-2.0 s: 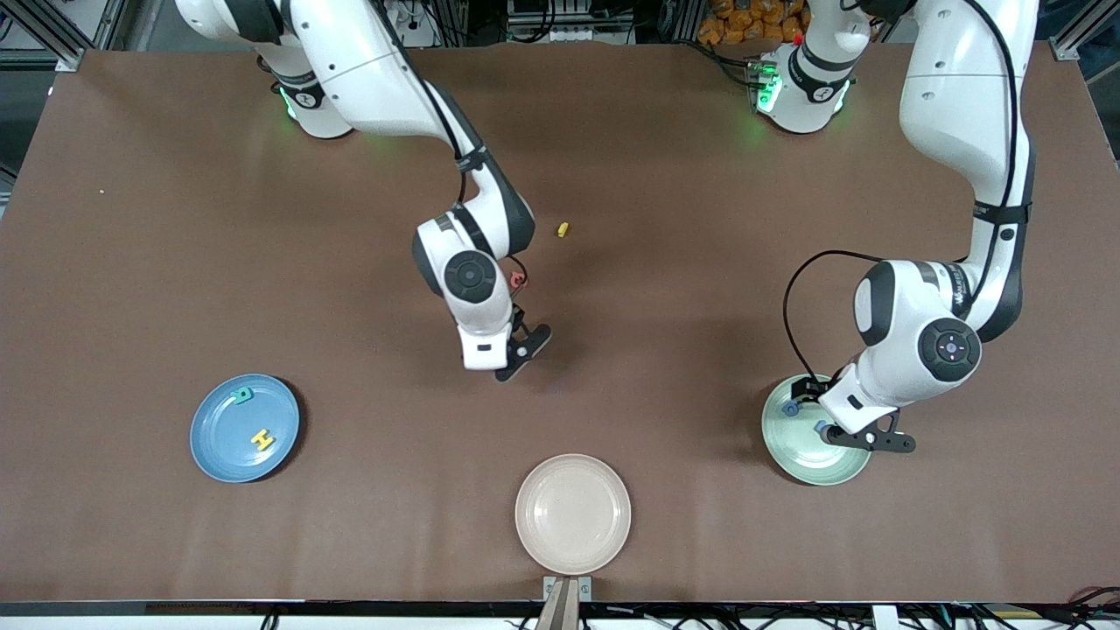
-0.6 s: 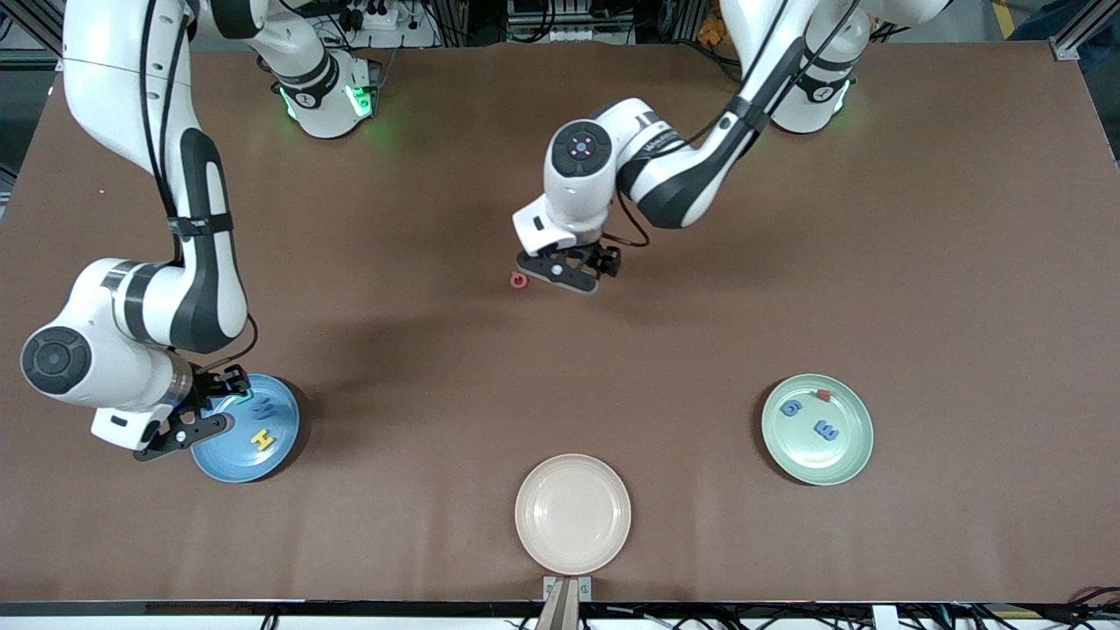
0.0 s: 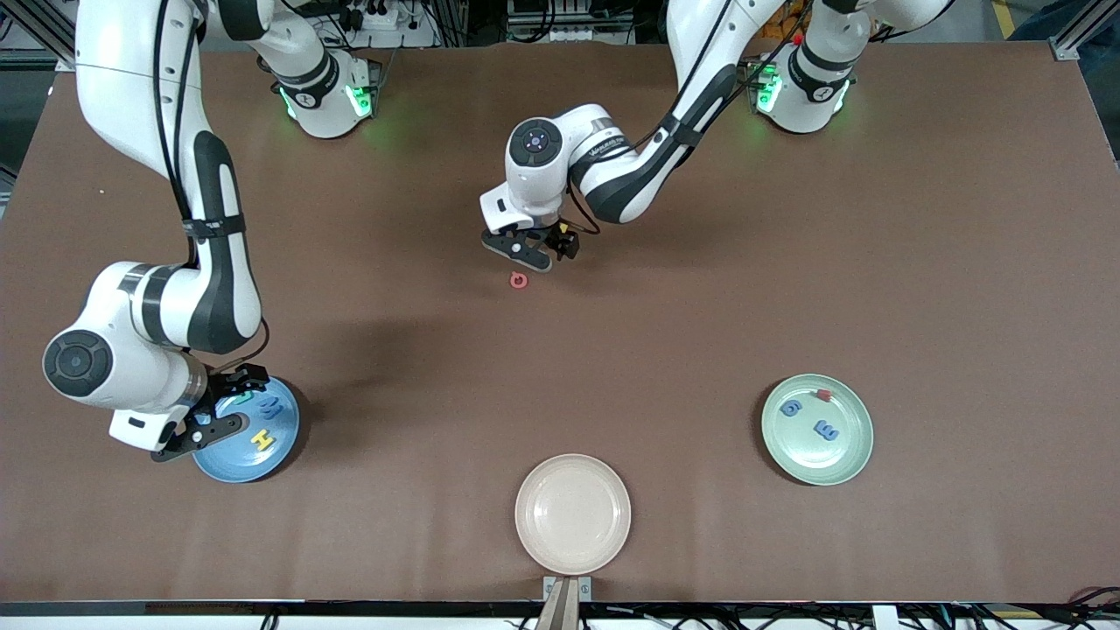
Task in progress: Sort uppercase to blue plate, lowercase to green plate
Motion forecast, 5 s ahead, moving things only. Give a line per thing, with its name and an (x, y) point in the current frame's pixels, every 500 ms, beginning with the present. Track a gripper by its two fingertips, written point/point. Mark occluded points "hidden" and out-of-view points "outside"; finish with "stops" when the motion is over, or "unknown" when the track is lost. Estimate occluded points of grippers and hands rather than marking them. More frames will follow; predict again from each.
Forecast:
robot's left gripper: (517, 238)/(558, 256) (536, 232)/(575, 250) (541, 229)/(578, 246) (545, 224)/(577, 239) (556, 230)/(568, 235) (564, 247)/(568, 248) (671, 350)/(677, 350) (793, 390)/(799, 390) (821, 401)/(833, 400) (840, 414)/(892, 411) (894, 341)/(963, 335)
robot's right gripper: (210, 408)/(260, 387) (210, 405)/(260, 384) (239, 393)/(285, 373) (270, 382)/(314, 366) (280, 379)/(325, 364) (287, 379)/(332, 365) (307, 371)/(353, 364) (422, 342)/(469, 333) (507, 283)/(552, 271) (504, 283)/(545, 269) (496, 289)/(537, 275)

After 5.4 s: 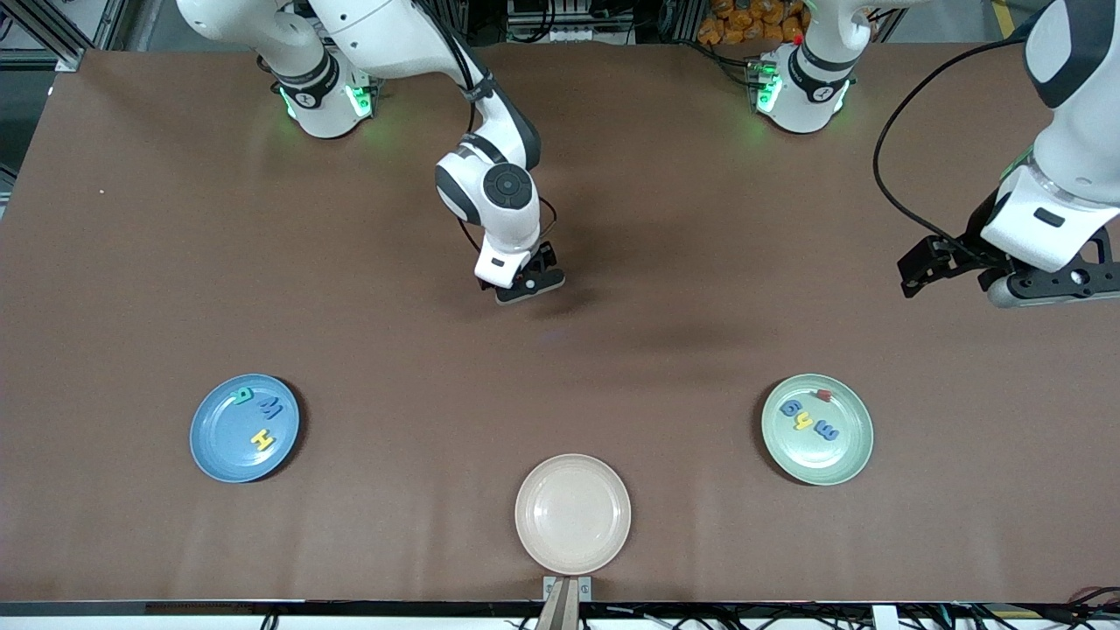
robot's left gripper: (907, 293)/(978, 286) (923, 264)/(996, 256) (925, 255)/(998, 246) (927, 244)/(1000, 235) (923, 243)/(995, 235) stops
robot's right gripper: (498, 288)/(538, 273) (499, 287)/(539, 273) (502, 285)/(539, 271) (515, 282)/(531, 276) (505, 293)/(521, 288) (380, 365)/(398, 358) (248, 399)/(268, 391) (209, 403)/(242, 391) (178, 404)/(234, 389) (169, 342)/(228, 333) (118, 284)/(184, 274)

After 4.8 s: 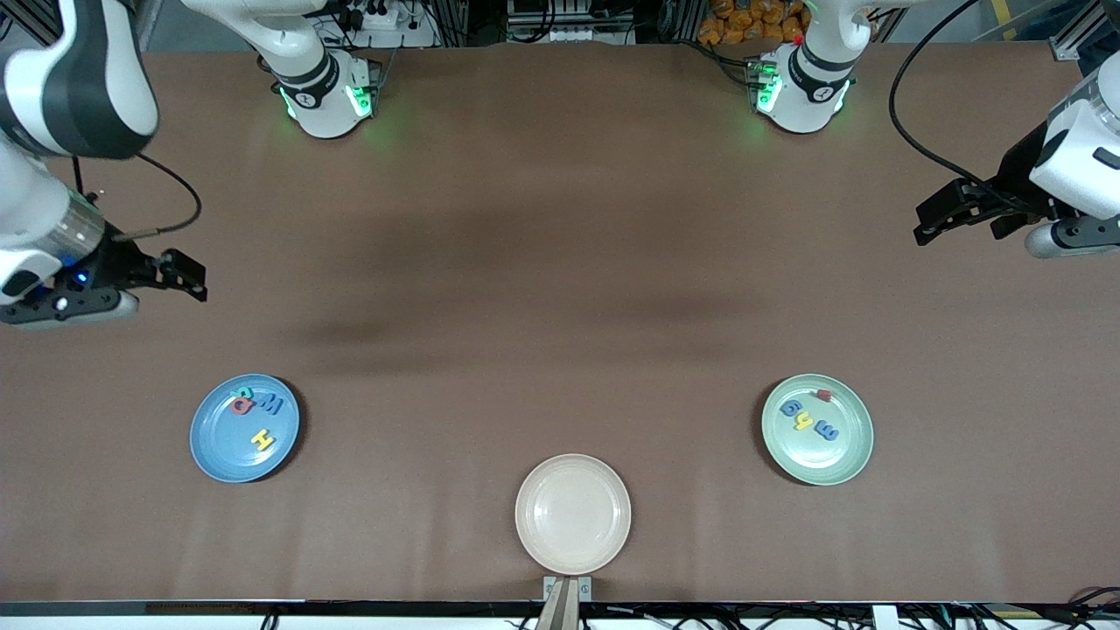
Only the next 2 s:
robot's right gripper: (140, 305)/(202, 295) (78, 246)/(150, 238) (63, 213)/(137, 208) (52, 213)/(128, 209) (52, 212)/(128, 209)

